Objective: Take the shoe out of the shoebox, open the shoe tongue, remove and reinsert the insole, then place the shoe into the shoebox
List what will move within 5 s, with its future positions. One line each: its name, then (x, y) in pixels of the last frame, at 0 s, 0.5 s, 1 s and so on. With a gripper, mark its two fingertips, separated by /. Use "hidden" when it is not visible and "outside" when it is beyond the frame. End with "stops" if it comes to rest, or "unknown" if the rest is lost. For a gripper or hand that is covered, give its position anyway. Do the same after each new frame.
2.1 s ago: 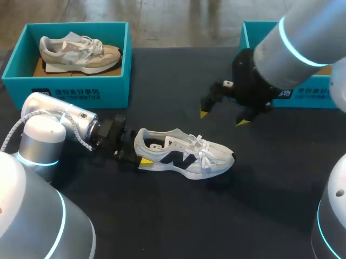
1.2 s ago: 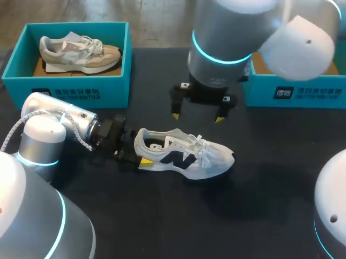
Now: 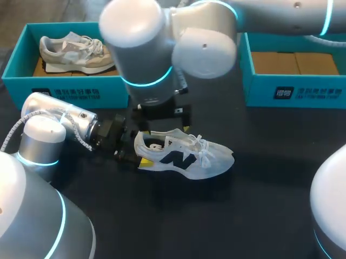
robot's right gripper: (152, 132)/(183, 129) (151, 138)/(180, 132) (156, 142)/(183, 134) (159, 144)/(184, 133) (163, 144)/(185, 132) (169, 142)/(189, 129) (170, 144)/(192, 132) (169, 145)/(187, 136) (178, 142)/(181, 140) (182, 138)/(183, 138) (192, 139)/(193, 138)

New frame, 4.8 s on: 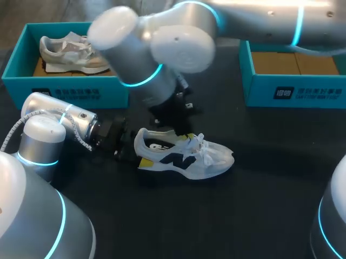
robot's right gripper: (189, 138)/(190, 137) (196, 141)/(197, 140) (202, 142)/(203, 142) (211, 145)/(211, 145) (216, 149)/(217, 149) (205, 145)/(223, 146) (186, 138)/(218, 138) (165, 134)/(197, 127) (161, 128)/(170, 122) (164, 127)/(164, 127) (163, 124)/(163, 124)

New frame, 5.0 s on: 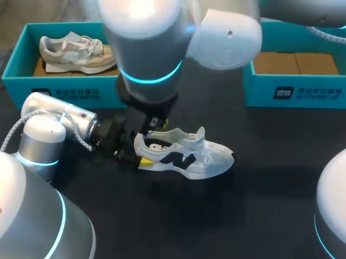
robot's right gripper: (163, 124)/(163, 124) (160, 128)/(160, 128) (161, 128)/(161, 128) (160, 132)/(160, 132) (168, 138)/(168, 138) (175, 143)/(175, 143) (182, 147)/(182, 147) (180, 149)/(181, 144) (179, 156)/(180, 148) (178, 162)/(179, 155) (178, 162)/(178, 162)

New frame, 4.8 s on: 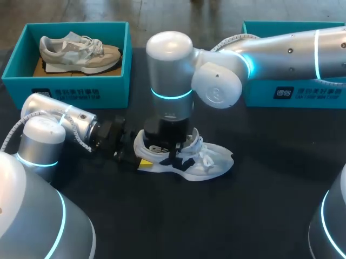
robot's right gripper: (178, 163)/(179, 160) (175, 159)/(175, 159) (178, 148)/(178, 148) (181, 143)/(181, 143) (174, 144)/(174, 144) (178, 146)/(178, 146) (184, 148)/(184, 148) (183, 148)/(183, 148) (180, 155)/(184, 146) (177, 162)/(180, 152) (176, 165)/(177, 162)

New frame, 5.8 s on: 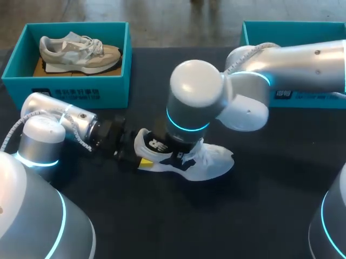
black insole: (182, 153) (181, 149) (181, 148) (177, 148) stops
robot's right gripper: (178, 157)/(178, 156) (178, 147)/(179, 146) (177, 147)/(177, 145) (172, 146)/(173, 144) (172, 147)/(175, 139) (175, 143)/(179, 134) (175, 139)/(178, 130) (170, 134)/(172, 125) (161, 129)/(162, 118) (160, 127)/(160, 117) (158, 127)/(157, 118)

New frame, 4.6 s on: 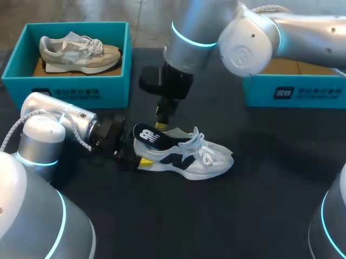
robot's right gripper: (159, 127)/(159, 117) (157, 127)/(156, 118) (154, 128)/(154, 121) (156, 130)/(155, 126) (156, 127)/(156, 127) (158, 122)/(158, 122) (160, 120)/(160, 120) (162, 110)/(162, 110) (166, 100)/(166, 100) (165, 112)/(164, 98) (162, 118)/(161, 108)

